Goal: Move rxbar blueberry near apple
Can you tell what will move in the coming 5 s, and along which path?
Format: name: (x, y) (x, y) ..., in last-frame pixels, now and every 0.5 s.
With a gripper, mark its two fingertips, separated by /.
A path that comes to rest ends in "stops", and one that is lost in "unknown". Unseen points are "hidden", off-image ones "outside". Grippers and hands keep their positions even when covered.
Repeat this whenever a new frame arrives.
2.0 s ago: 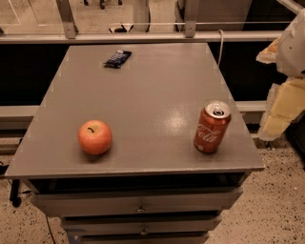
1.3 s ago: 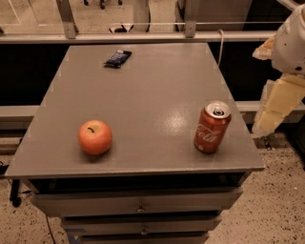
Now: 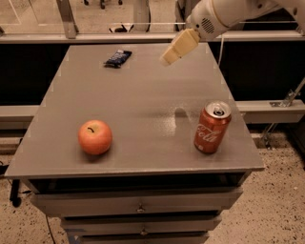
robot gripper with yellow fingers: (163, 62)/(183, 23) (157, 60)/(178, 23) (129, 55)/(155, 24) (107, 53)/(134, 25) (96, 61)/(120, 34) (103, 67)/(125, 40) (104, 70)/(124, 43) (101, 71)/(120, 45) (98, 72)/(116, 47) (101, 71)/(115, 49) (103, 69)/(114, 51)

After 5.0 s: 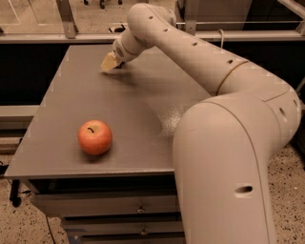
dark blue snack bar: (117, 60) (113, 61) (113, 62) (116, 61) (121, 58) (126, 66) (130, 76) (130, 88) (131, 100) (132, 104) (134, 109)
robot gripper with yellow fingers: (103, 69)/(114, 51) (110, 65)/(113, 57) (113, 65)/(113, 59) (116, 63)/(116, 58) (121, 57)/(122, 54) (126, 63)/(125, 59) (127, 72)/(127, 69) (128, 84)/(128, 79) (129, 95)/(128, 90) (130, 100)/(129, 94) (131, 106)/(130, 99)

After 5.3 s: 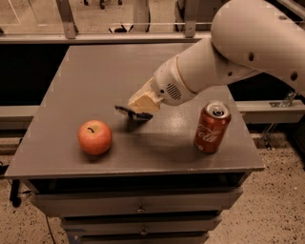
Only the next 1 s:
dark blue snack bar: (134, 112) (132, 125) (132, 125)
robot gripper with yellow fingers: (132, 109)/(131, 102) (123, 120)/(139, 89) (123, 122)/(152, 71)

